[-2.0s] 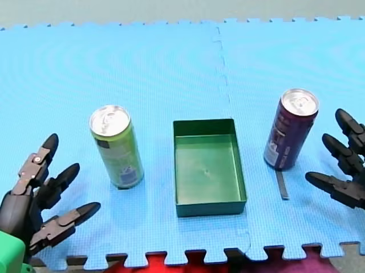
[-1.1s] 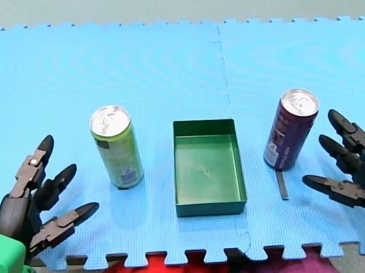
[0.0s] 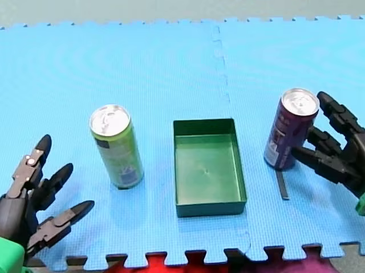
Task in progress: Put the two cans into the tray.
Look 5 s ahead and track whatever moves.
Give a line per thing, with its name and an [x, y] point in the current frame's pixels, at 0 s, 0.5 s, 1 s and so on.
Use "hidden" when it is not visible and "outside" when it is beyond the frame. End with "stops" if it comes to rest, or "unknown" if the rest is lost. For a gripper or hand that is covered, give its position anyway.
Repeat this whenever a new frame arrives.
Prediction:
purple can: [290, 130] [290, 130] [290, 130] [289, 130] [286, 129] [286, 129] [288, 129] [291, 128] [296, 127] [302, 122] [301, 105]
robot's left hand: [80, 180] [79, 179] [79, 178] [80, 177] [80, 178] [79, 179] [77, 177] [76, 176] [71, 174] [70, 172] [76, 174]
robot's right hand: [300, 137] [292, 133] [289, 134] [287, 135] [285, 132] [282, 134] [281, 135] [279, 134] [288, 130] [292, 129] [286, 107]

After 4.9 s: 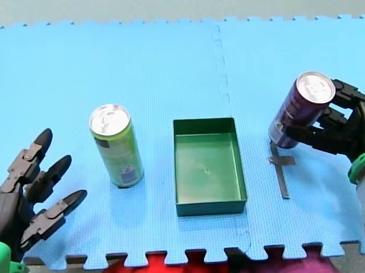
purple can: [302, 110] [299, 93] [282, 84] [254, 87] [232, 97] [212, 100] [210, 108] [212, 114] [216, 118] [220, 119] [222, 120]
robot's left hand: [74, 172] [78, 176] [81, 177] [83, 176] [84, 174] [83, 171] [83, 173] [81, 176] [77, 179] [76, 180] [74, 181]
robot's right hand: [289, 113] [285, 99] [271, 92] [243, 93] [221, 103] [203, 106] [197, 110] [201, 120] [208, 123] [211, 122] [213, 124]

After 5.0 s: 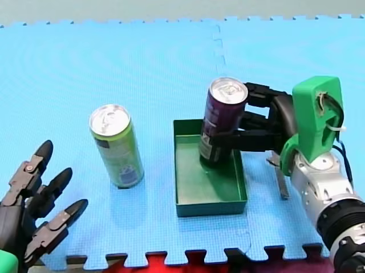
robot's right hand: [213, 124] [213, 128] [214, 131] [215, 130] [216, 130] [220, 132] [220, 133] [217, 133] [223, 130] [231, 127] [242, 122]

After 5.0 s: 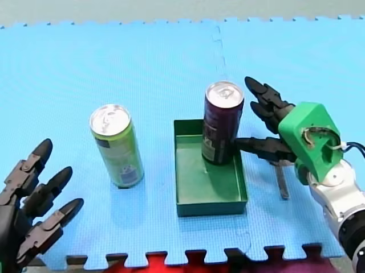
robot's left hand: [70, 181] [69, 179] [66, 180] [61, 172] [75, 165] [85, 169] [81, 164] [82, 162] [88, 158] [100, 155] [104, 153]
robot's right hand: [242, 122] [266, 118] [285, 124] [299, 131] [298, 143] [298, 148] [301, 149] [302, 146] [303, 144] [301, 144] [301, 147]

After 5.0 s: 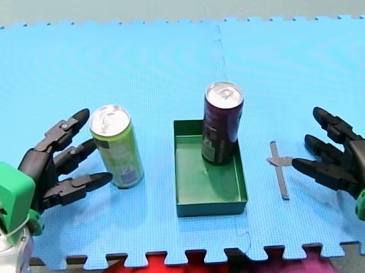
robot's left hand: [104, 153] [106, 155] [108, 151] [108, 146] [110, 145] [118, 155] [118, 156] [120, 149] [122, 147] [124, 145] [127, 146]

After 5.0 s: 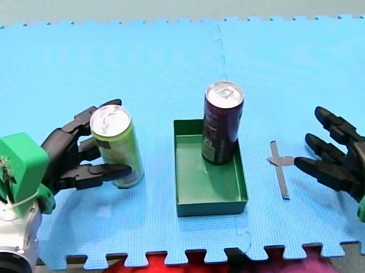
green can: [117, 147] [118, 147] [119, 140] [116, 136] [118, 136] [122, 141] [125, 141] [127, 111] [139, 99] [161, 106] [185, 117]
robot's left hand: [127, 146] [129, 146] [130, 134] [120, 128] [119, 122] [126, 129] [127, 131] [133, 98] [147, 88] [169, 95] [194, 106]
robot's right hand: [304, 146] [305, 145] [304, 146] [306, 145] [305, 147] [301, 150] [299, 151] [297, 155] stops

